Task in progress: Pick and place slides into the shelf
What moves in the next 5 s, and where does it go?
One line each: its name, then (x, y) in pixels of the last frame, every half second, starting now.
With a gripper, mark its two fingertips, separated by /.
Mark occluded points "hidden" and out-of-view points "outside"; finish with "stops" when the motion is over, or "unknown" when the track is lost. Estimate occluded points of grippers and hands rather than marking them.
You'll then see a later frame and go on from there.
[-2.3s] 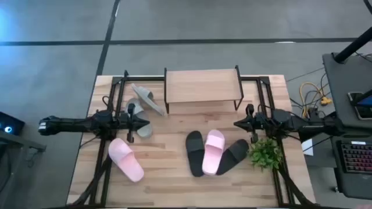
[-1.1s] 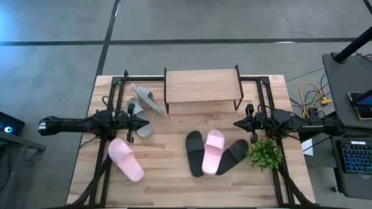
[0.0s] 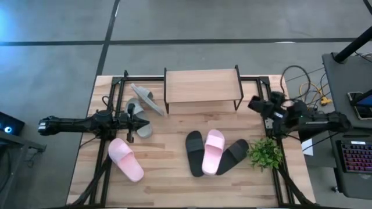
pink slide sandal: (213, 152) (213, 152) (213, 152) (213, 152) (216, 146) (219, 138) (223, 129) (224, 127) (225, 125) stops
robot's left gripper: (150, 123)/(150, 123) (150, 123)/(150, 123) (150, 122)/(150, 122) (150, 122)/(150, 122) (150, 122)/(150, 122) (149, 121)/(149, 121) (147, 117)/(147, 117) (146, 116)/(146, 116) (146, 115)/(146, 115) (146, 112)/(146, 112) (145, 112)/(145, 112)
robot's right gripper: (250, 102)/(250, 102) (223, 131)/(226, 129) (217, 146)/(222, 140) (214, 148)/(218, 142) (214, 141)/(217, 136) (219, 133)/(219, 133) (225, 116)/(225, 116) (221, 119)/(221, 119) (224, 116)/(225, 114) (227, 116)/(229, 110) (220, 121)/(223, 115)

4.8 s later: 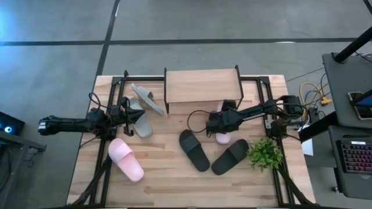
pink slide sandal: (224, 122) (224, 122) (224, 122) (224, 122) (224, 122) (224, 122) (224, 122) (224, 122) (224, 122) (225, 118) (226, 111)
black slide sandal: (194, 150) (194, 150) (194, 150) (188, 146) (183, 139) (182, 121) (181, 119) stops
robot's left gripper: (145, 112)/(145, 112) (145, 111)/(145, 111) (149, 114)/(149, 114) (150, 122)/(150, 122) (150, 123)/(150, 123) stops
robot's right gripper: (222, 116)/(224, 110) (217, 143)/(219, 136) (201, 150)/(200, 143) (187, 144)/(186, 139) (185, 128)/(185, 128) (185, 110)/(185, 110) (180, 113)/(183, 108) (187, 120)/(189, 114) (212, 145)/(213, 141) (220, 147)/(221, 146) (221, 137)/(221, 137)

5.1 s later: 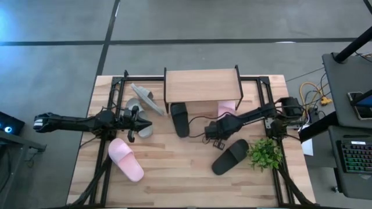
black slide sandal: (180, 117) (180, 117) (180, 117) (180, 117) (180, 117) (180, 117) (179, 108) stops
black slide sandal: (230, 157) (230, 157) (230, 157) (230, 157) (230, 157) (230, 157) (230, 157) (230, 157) (230, 157) (228, 157) (220, 157)
robot's left gripper: (152, 124)/(152, 124) (152, 124)/(152, 124) (144, 113)/(144, 113) (160, 118)/(160, 118) (181, 138)/(181, 138) (188, 144)/(188, 144) (177, 126)/(177, 126) (176, 139)/(176, 139) (156, 141)/(156, 141) (144, 138)/(144, 138) (146, 136)/(146, 136)
robot's right gripper: (222, 134)/(222, 134) (207, 142)/(207, 142) (197, 137)/(197, 137) (204, 123)/(204, 123) (224, 107)/(224, 107) (228, 108)/(228, 108) (229, 105)/(229, 105) (235, 129)/(235, 128) (232, 152)/(239, 146) (225, 160)/(233, 153) (233, 156)/(239, 151)

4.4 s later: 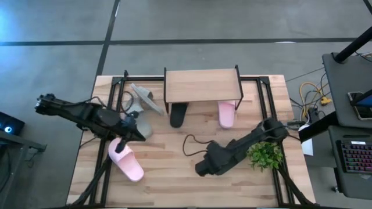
black slide sandal: (230, 157) (222, 157) (213, 158) (202, 149) (196, 131) (194, 128) (194, 127) (195, 121) (195, 114) stops
robot's left gripper: (145, 139)/(145, 139) (145, 135)/(145, 135) (152, 138)/(152, 138) (153, 137)/(153, 137) (153, 135)/(153, 135) (153, 133)/(153, 133) (153, 133)/(153, 133) (152, 134)/(152, 134) (152, 134)/(152, 134) (154, 136)/(154, 136) (135, 134)/(135, 134)
robot's right gripper: (223, 160)/(231, 153) (231, 157)/(238, 152) (237, 149)/(238, 148) (205, 136)/(205, 135) (197, 118)/(197, 118) (193, 123)/(194, 118) (198, 144)/(199, 138) (191, 152)/(191, 152) (193, 138)/(193, 138) (189, 137)/(190, 137) (198, 138)/(198, 138)

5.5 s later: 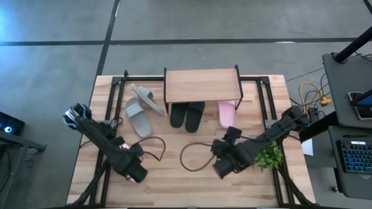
pink slide sandal: (126, 160) (124, 160) (123, 160) (124, 158) (134, 156) (164, 152) (192, 144) (206, 138) (210, 133) (208, 130) (208, 128)
robot's left gripper: (125, 158)/(125, 159) (125, 160)/(128, 166) (119, 153)/(121, 159) (121, 153)/(121, 154) (129, 153)/(129, 153) (158, 152)/(158, 153) (192, 131)/(192, 131) (203, 129)/(203, 129) (206, 125)/(206, 125) (207, 121)/(207, 121) (206, 117)/(209, 122)
robot's right gripper: (218, 146)/(222, 138) (224, 141)/(229, 132) (225, 140)/(231, 131) (224, 135)/(230, 128) (224, 135)/(230, 127) (227, 128)/(234, 122) (237, 114)/(243, 108) (237, 114)/(244, 108) (237, 113)/(244, 108) (237, 114)/(244, 109) (236, 117)/(244, 111)

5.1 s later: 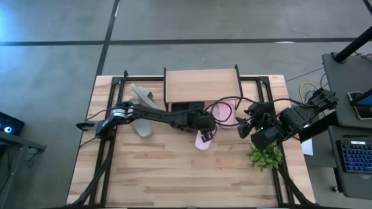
pink slide sandal: (208, 128) (208, 128) (208, 128) (208, 128) (208, 128) (208, 127) (209, 126) (211, 122) (211, 114) (211, 110) (210, 107)
robot's left gripper: (208, 118)/(210, 124) (206, 130)/(207, 139) (180, 149)/(182, 158) (178, 154)/(180, 162) (176, 155)/(179, 162) (176, 153)/(178, 161) (176, 153)/(178, 161) stops
robot's right gripper: (236, 117)/(244, 111) (236, 130)/(242, 123) (219, 145)/(222, 139) (209, 141)/(209, 141) (204, 147)/(204, 147) (211, 143)/(211, 143) (215, 145)/(215, 145) (209, 151)/(209, 151) (213, 136)/(213, 136) (212, 130)/(212, 130) (210, 126)/(210, 126)

